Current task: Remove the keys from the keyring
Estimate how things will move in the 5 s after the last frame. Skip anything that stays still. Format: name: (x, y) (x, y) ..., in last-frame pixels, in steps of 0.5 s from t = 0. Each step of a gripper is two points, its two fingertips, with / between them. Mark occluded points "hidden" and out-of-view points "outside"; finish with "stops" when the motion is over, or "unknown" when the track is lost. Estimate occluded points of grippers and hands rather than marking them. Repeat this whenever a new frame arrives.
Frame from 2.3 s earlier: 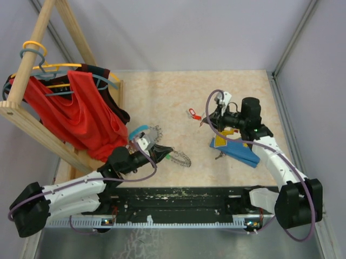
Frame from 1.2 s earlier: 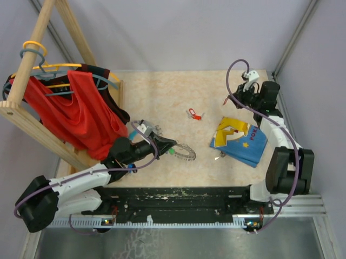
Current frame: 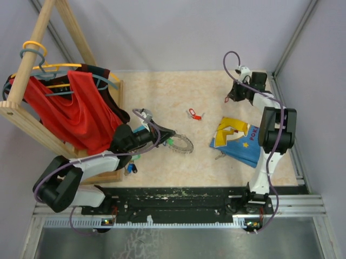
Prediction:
large metal keyring with small loops: (181, 144) (181, 144) (182, 144) (184, 141) (186, 138) (187, 140) (187, 144) (187, 149) (187, 152) stops
key with green tag: (170, 141) (171, 142) (171, 142) (173, 141) (175, 139) (176, 140) (177, 143) (178, 148) (178, 152) stops
key with blue tag: (164, 143) (165, 143) (166, 142) (168, 142) (169, 141) (169, 142) (169, 146) (171, 151) (173, 155) stops
robot's left gripper: (175, 132)/(175, 132) (177, 131)/(177, 131) (176, 131)/(176, 131) (178, 130)/(178, 130) (179, 128)/(179, 128) (181, 129)/(181, 129) (180, 127)/(182, 127) (171, 130)/(176, 137) (168, 145)/(171, 153) (172, 140)/(175, 147) (173, 140)/(176, 147)
robot's right gripper: (227, 96)/(228, 96) (219, 99)/(226, 97) (196, 118)/(198, 106) (189, 138)/(190, 125) (185, 139)/(186, 128) (183, 137)/(183, 131) (183, 139)/(183, 137) (184, 143)/(184, 140) (186, 146)/(185, 144) stops

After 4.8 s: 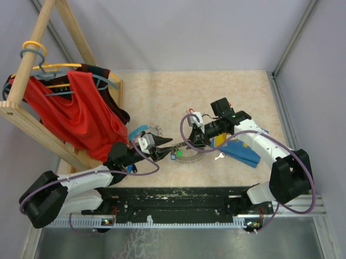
large metal keyring with small loops: (188, 153) (188, 153) (188, 153) (188, 153) (188, 153) (186, 148) (183, 144) (183, 142) stops
key with green tag: (179, 153) (179, 153) (179, 153) (179, 154) (179, 154) (177, 148) (175, 143) (174, 140) stops
key with blue tag: (173, 156) (173, 156) (172, 157) (172, 158) (172, 158) (171, 151) (169, 146) hidden hidden hidden hidden
robot's left gripper: (173, 140)/(176, 147) (173, 140)/(176, 147) (172, 140)/(174, 144) (172, 142)/(172, 143) (172, 144)/(173, 146) (170, 147)/(172, 151) (169, 153)/(174, 156) (169, 145)/(176, 146) (168, 139)/(176, 140) (166, 134)/(173, 135) (171, 132)/(175, 133)
robot's right gripper: (186, 147)/(185, 145) (186, 147)/(185, 145) (186, 147)/(185, 145) (186, 148)/(185, 145) (186, 148)/(185, 146) (183, 142)/(183, 140) (181, 137)/(181, 135) stops

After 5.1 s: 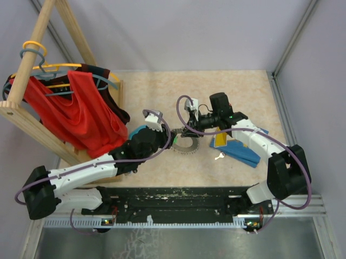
key with green tag: (175, 140) (175, 141) (175, 141) (171, 140) (173, 141) (175, 142) (174, 143) (174, 143) (173, 143) (170, 142) (169, 145)
robot's left gripper: (171, 132)/(176, 133) (172, 135)/(175, 135) (173, 135)/(174, 135) (171, 134)/(171, 134) (167, 132)/(171, 133) (173, 135)/(176, 136) (173, 136)/(176, 137) (173, 136)/(175, 137) (173, 136)/(173, 136) (170, 134)/(170, 134) (168, 139)/(168, 139)
robot's right gripper: (181, 135)/(181, 133) (181, 135)/(181, 133) (181, 136)/(181, 134) (181, 136)/(181, 134) (181, 137)/(181, 135) (181, 137)/(181, 135) (181, 138)/(181, 135) (181, 138)/(181, 136) (181, 138)/(181, 136) (181, 140)/(181, 138) (180, 143)/(180, 141)

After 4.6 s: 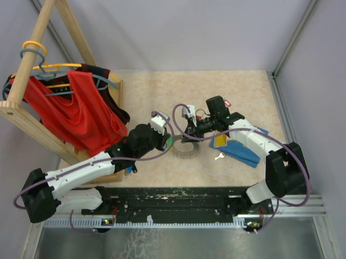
key with green tag: (169, 142) (169, 145) (169, 148) (170, 152) (172, 152) (172, 148) (173, 145) (174, 144) hidden hidden hidden
key with blue tag: (165, 146) (169, 151) (170, 153) (170, 153) (169, 153) hidden hidden hidden hidden hidden hidden
robot's left gripper: (169, 134)/(169, 134) (168, 139)/(168, 139) (169, 140)/(169, 140) (170, 143)/(170, 143) (173, 144)/(173, 144) (170, 151)/(173, 155) (175, 150)/(180, 156) (181, 146)/(186, 147) (174, 143)/(184, 142) (168, 141)/(179, 140) (167, 138)/(177, 138)

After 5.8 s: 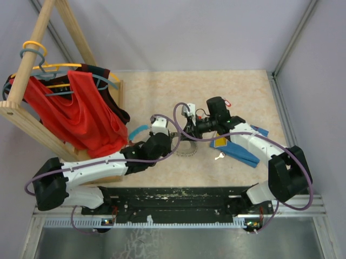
large metal keyring with small loops: (184, 144) (183, 145) (184, 147) (180, 145) (176, 143) (178, 138) (179, 133) (175, 132) (174, 133) (177, 132) (182, 131)
key with green tag: hidden (170, 142) (171, 148) (173, 145) (175, 140) (177, 134) (179, 128) hidden hidden hidden hidden
robot's left gripper: (170, 138)/(170, 139) (170, 137)/(170, 137) (173, 144)/(173, 144) (173, 140)/(173, 140) (176, 134)/(176, 134) (178, 130)/(178, 130) (177, 123)/(177, 123) (177, 120)/(177, 120) (178, 120)/(178, 120) (178, 119)/(178, 119) (180, 120)/(181, 115)
robot's right gripper: (179, 139)/(179, 136) (179, 139)/(180, 137) (180, 141)/(180, 139) (181, 141)/(181, 138) (185, 135)/(185, 126) (185, 136)/(185, 125) (182, 135)/(184, 123) (177, 131)/(179, 120) (178, 126)/(180, 120) (180, 120)/(180, 120) (182, 119)/(182, 119)

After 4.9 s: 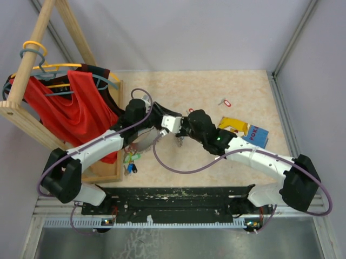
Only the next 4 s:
large metal keyring with small loops: (180, 132) (180, 134) (179, 137) (180, 142) (180, 148) stops
key with green tag: hidden hidden (180, 126) (181, 129) (183, 132) (183, 134) stops
robot's left gripper: (180, 120)/(181, 115) (175, 122)/(178, 117) (169, 128)/(173, 135) (173, 127)/(176, 136) (176, 129)/(178, 135) (178, 132)/(179, 135) (179, 134)/(180, 136) (180, 137)/(180, 137) (180, 137)/(180, 137)
robot's right gripper: (181, 119)/(181, 119) (184, 125)/(184, 125) (185, 126)/(185, 125) (185, 132)/(185, 131) (184, 133)/(184, 133) stops

